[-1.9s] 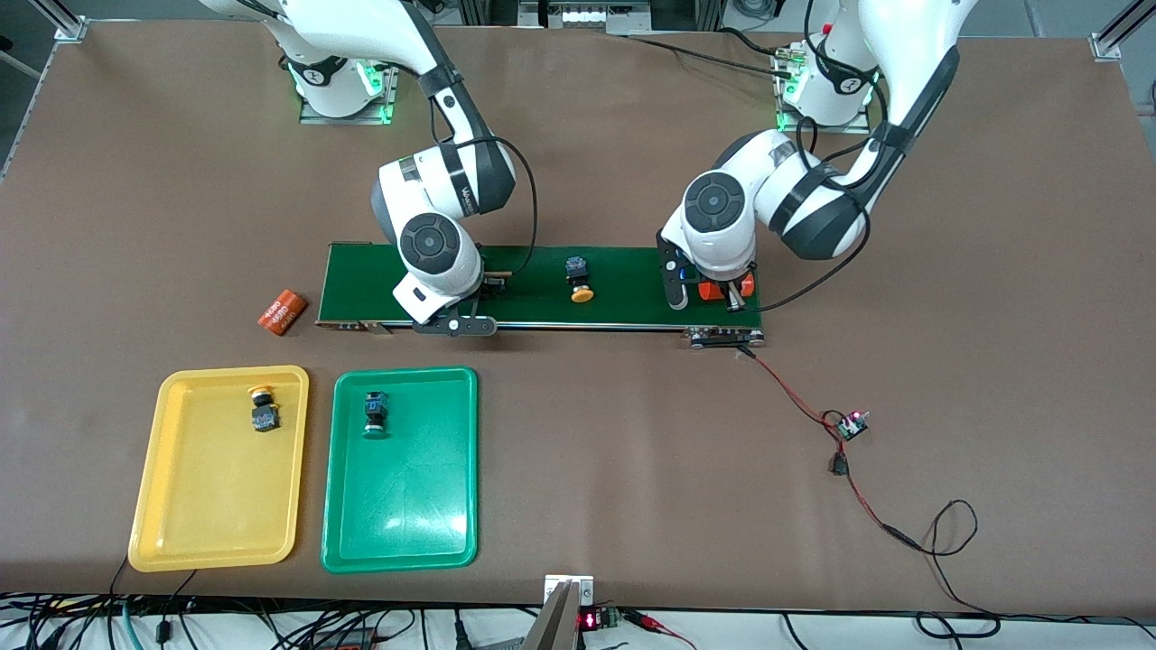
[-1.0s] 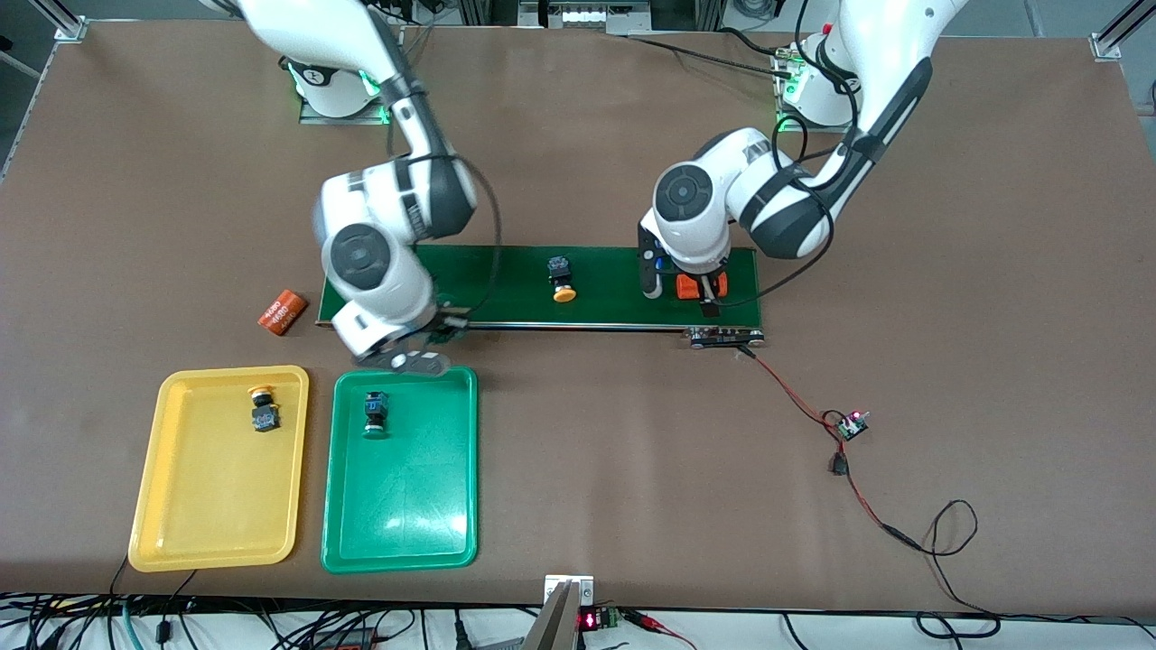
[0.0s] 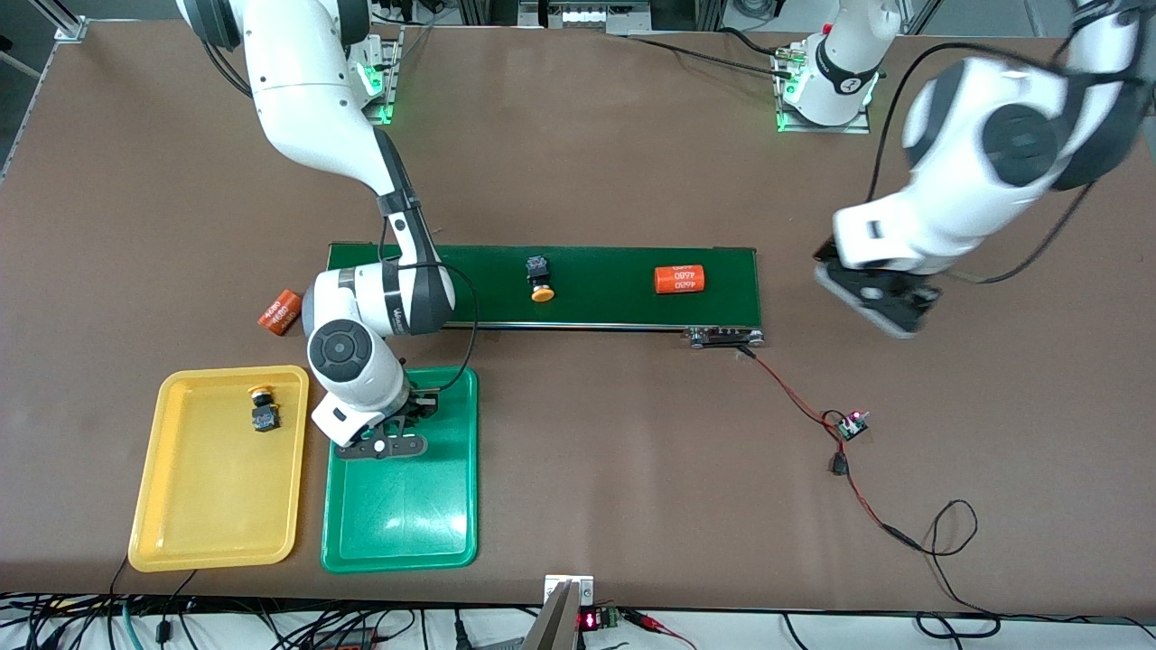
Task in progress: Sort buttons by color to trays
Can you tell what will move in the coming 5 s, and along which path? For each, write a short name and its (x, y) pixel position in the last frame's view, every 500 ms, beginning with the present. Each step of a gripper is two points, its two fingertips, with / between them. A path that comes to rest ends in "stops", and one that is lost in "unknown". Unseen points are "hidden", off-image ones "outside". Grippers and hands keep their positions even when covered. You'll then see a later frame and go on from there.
yellow push button: (538, 278) (527, 278) (516, 278) (506, 278) (496, 278) (486, 278) (474, 278) (464, 279) (433, 308) (350, 357) (250, 379)
orange cylinder: (679, 278) (668, 278) (657, 278) (645, 278) (636, 278) (626, 278) (614, 278) (601, 278) (589, 278) (577, 278) (565, 278)
robot's left gripper: (822, 278)/(873, 316) (915, 244)/(985, 257) (967, 229)/(1043, 231) (955, 249)/(1027, 250) stops
robot's right gripper: (393, 418)/(411, 417) (408, 412)/(426, 410) (400, 408)/(447, 403) (419, 368)/(469, 369) (430, 328)/(481, 329) (445, 297)/(493, 297) (447, 283)/(494, 283) (450, 283)/(478, 283) (435, 304)/(456, 305) (344, 362)/(367, 363) (258, 377)/(281, 374)

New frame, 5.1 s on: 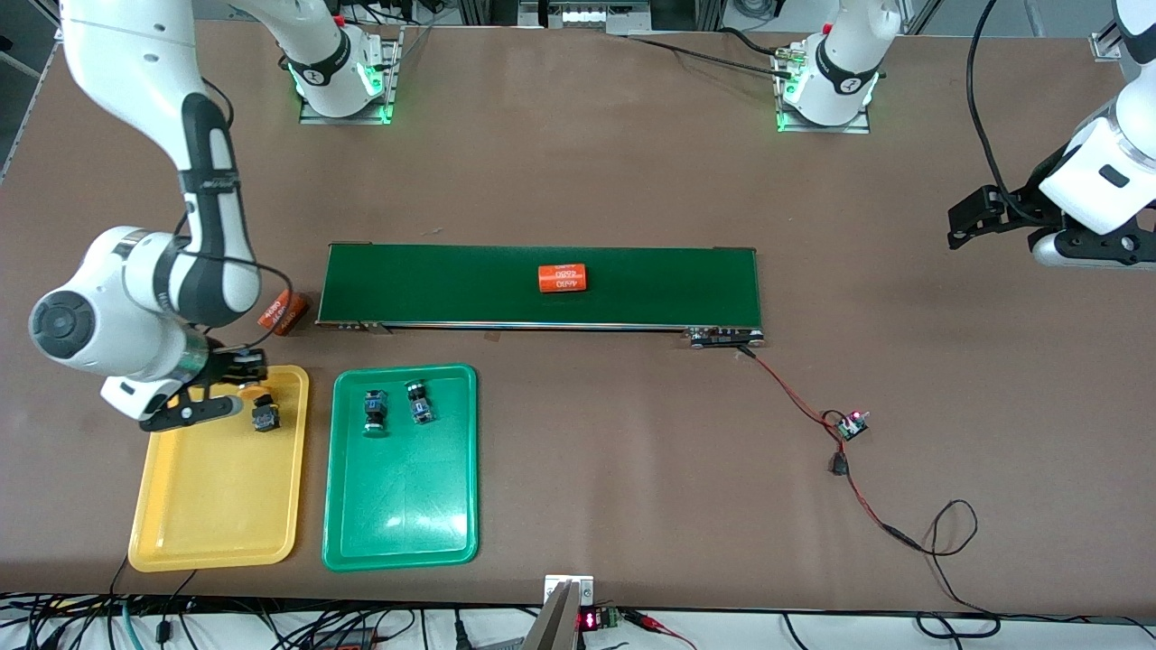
yellow push button: (222, 381) (207, 402) (217, 415) stops
orange cylinder: (562, 278) (550, 278) (538, 278) (527, 277) (517, 276) (505, 276) (494, 276) (482, 276) (471, 276) (461, 276) (450, 276)
robot's right gripper: (239, 379)/(262, 374) (190, 407)/(212, 398) (204, 425)/(225, 415) (184, 422)/(230, 399) (147, 393)/(198, 369) (170, 379)/(224, 361) (163, 320)/(226, 313) (65, 258)/(134, 263) (26, 244)/(99, 250) (37, 231)/(110, 235) (39, 231)/(114, 234)

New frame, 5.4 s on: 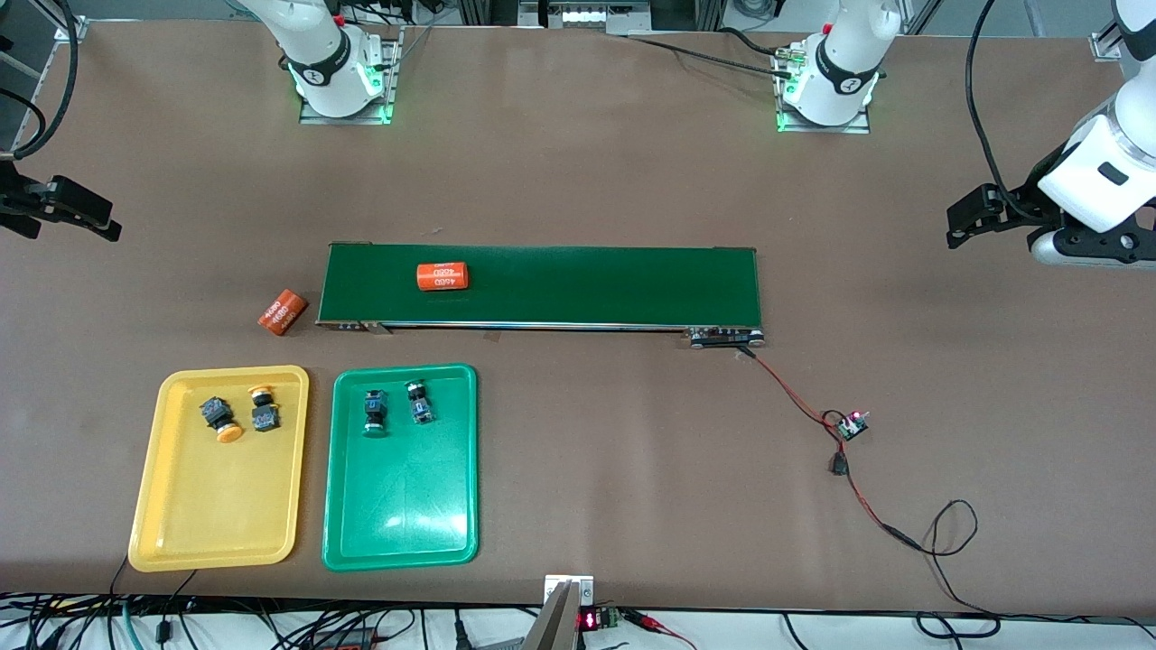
orange cylinder: (443, 276) (430, 276) (420, 276) (409, 275) (398, 274) (386, 274) (375, 274) (363, 274) (352, 274) (341, 274) (330, 273)

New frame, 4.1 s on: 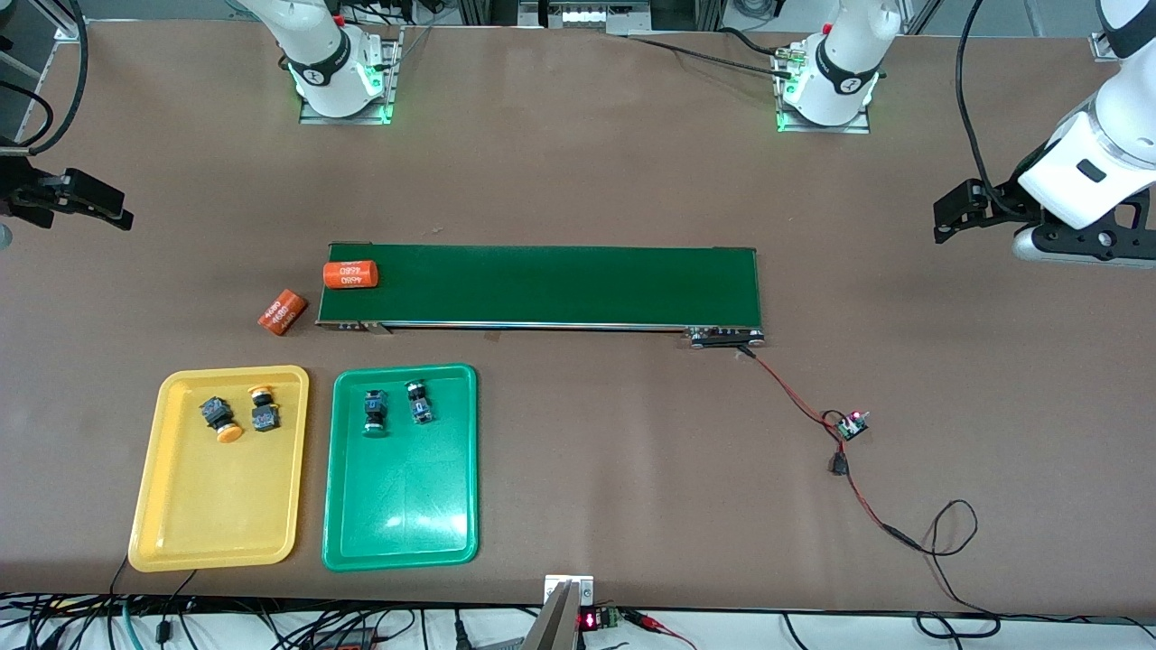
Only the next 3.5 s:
orange cylinder: (350, 274) (339, 274) (328, 273) (308, 268) (287, 261) (275, 244) (275, 220) (273, 200)

